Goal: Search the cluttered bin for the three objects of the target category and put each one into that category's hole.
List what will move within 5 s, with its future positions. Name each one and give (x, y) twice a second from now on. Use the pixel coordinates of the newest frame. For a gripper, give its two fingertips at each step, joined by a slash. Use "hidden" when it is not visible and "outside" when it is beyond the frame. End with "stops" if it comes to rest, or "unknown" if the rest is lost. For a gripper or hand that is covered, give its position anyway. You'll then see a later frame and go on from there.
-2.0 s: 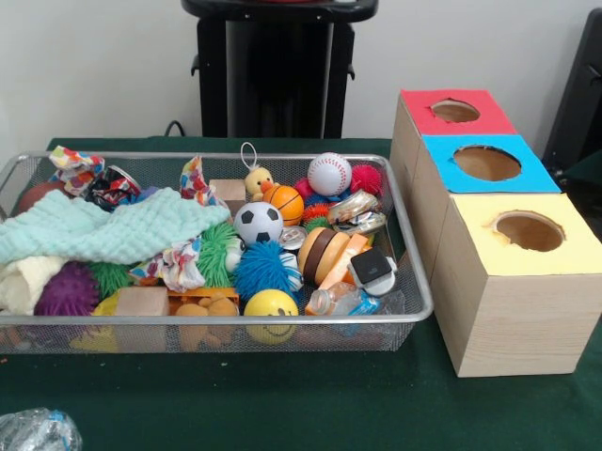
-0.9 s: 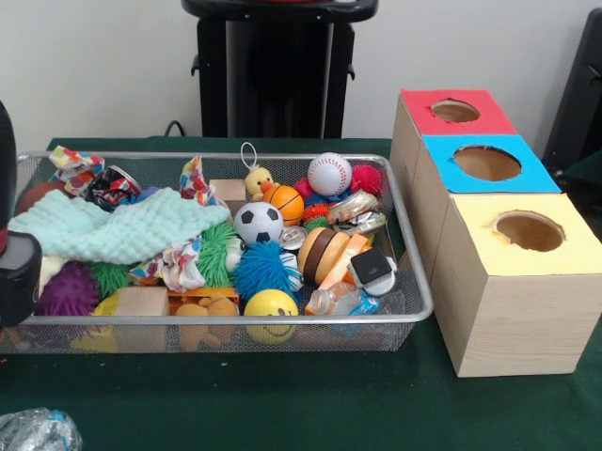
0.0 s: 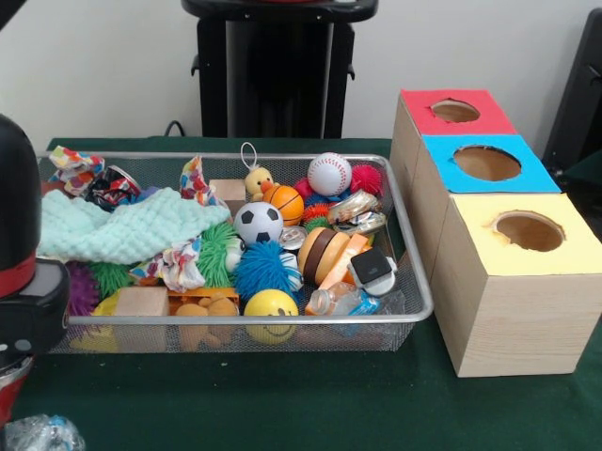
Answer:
crushed clear plastic bottle: (40, 444) (52, 449) (83, 449) (111, 446) (117, 443) (117, 443) (117, 443) (117, 443) (137, 446) (189, 449) (216, 446)
gripper: outside outside outside (87, 449)/(87, 449) (100, 379)/(100, 379) (99, 349)/(99, 349) (58, 395)/(58, 395) (37, 441)/(37, 441) outside outside (183, 429)/(183, 429)

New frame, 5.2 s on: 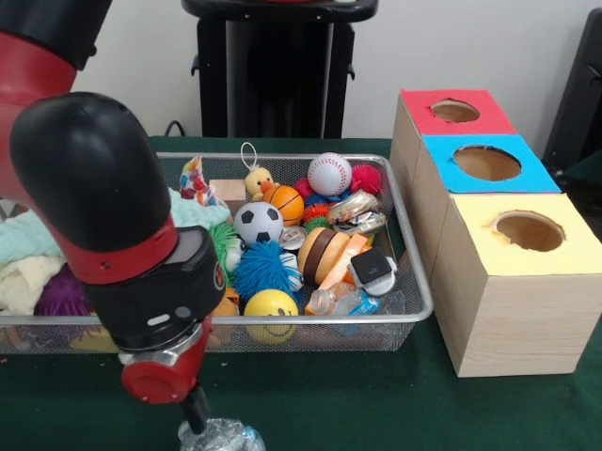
gripper: (195, 421)/(195, 421) (222, 414)/(222, 414) (171, 444)/(171, 444) outside outside outside outside (164, 438)/(164, 438) (177, 430)/(177, 430) outside outside

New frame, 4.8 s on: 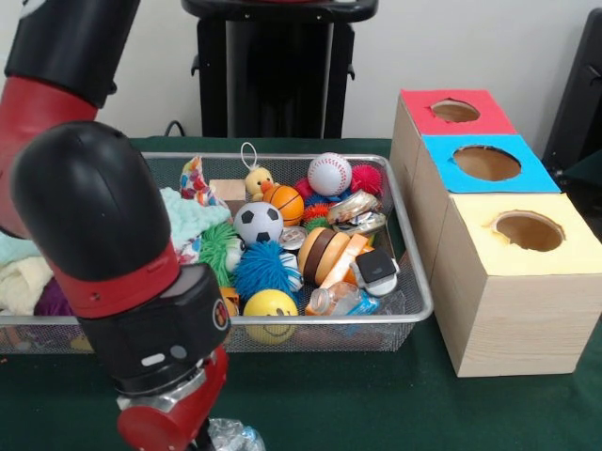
crushed clear plastic bottle: (222, 445) (202, 449) hidden (191, 444) (185, 432) (185, 430) (167, 437) (136, 449) (76, 449) (56, 449) hidden
gripper: outside outside outside outside (253, 406)/(253, 406) (281, 350)/(281, 350) (273, 362)/(273, 362) (163, 432)/(163, 432) outside outside outside

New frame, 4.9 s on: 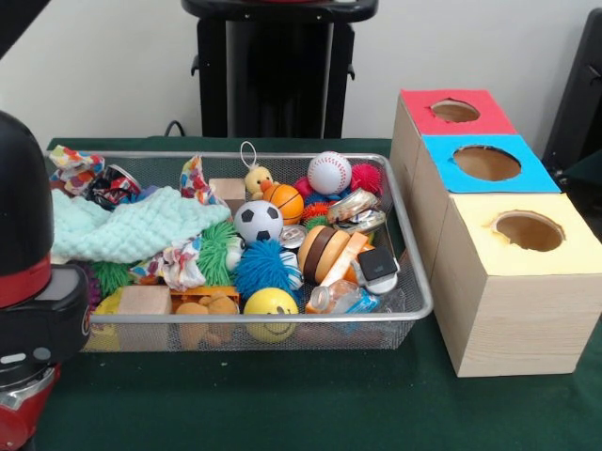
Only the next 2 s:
gripper: outside outside outside outside (133, 415)/(133, 415)

